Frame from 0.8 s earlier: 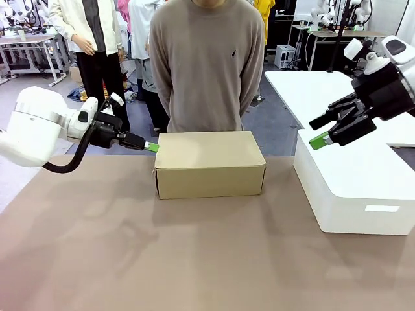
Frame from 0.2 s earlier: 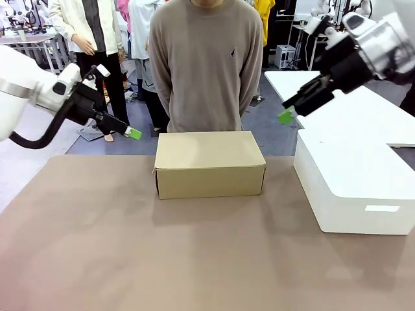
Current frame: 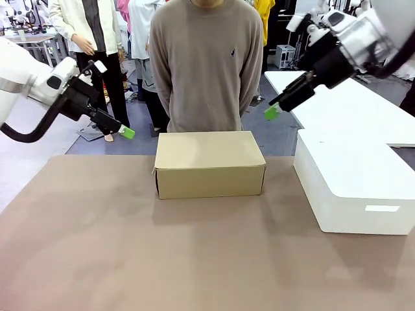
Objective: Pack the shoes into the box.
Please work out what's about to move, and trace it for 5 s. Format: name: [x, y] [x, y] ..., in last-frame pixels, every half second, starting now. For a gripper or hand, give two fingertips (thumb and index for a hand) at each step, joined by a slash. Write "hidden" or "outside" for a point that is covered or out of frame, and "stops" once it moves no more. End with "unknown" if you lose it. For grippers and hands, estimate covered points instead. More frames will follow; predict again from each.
robot's left gripper: [132, 137]/[130, 134] [115, 138]/[111, 128] [114, 142]/[107, 127] [115, 142]/[108, 128] [119, 138]/[109, 123] [111, 142]/[100, 126] stops
robot's right gripper: [270, 109]/[265, 117] [249, 117]/[245, 119] [240, 121]/[240, 121] [240, 121]/[240, 121] [228, 127]/[228, 127] [215, 132]/[215, 132] [212, 137]/[211, 137] [211, 149]/[211, 149] [212, 136]/[212, 136] [218, 132]/[218, 132] [230, 135]/[229, 135]

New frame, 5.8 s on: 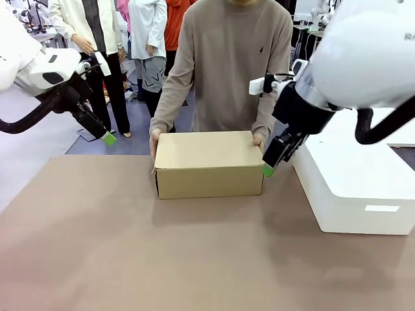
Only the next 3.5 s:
brown cardboard shoe box: [210, 165] [254, 115] [297, 64] hidden hidden hidden hidden hidden
hand on the left: [157, 139]/[154, 160] [205, 94]/[215, 116] [254, 50]/[275, 71] outside outside outside [249, 120]/[246, 128] [251, 119]/[248, 127]
robot's right gripper: [281, 161]/[264, 172] [300, 167]/[277, 183] stops

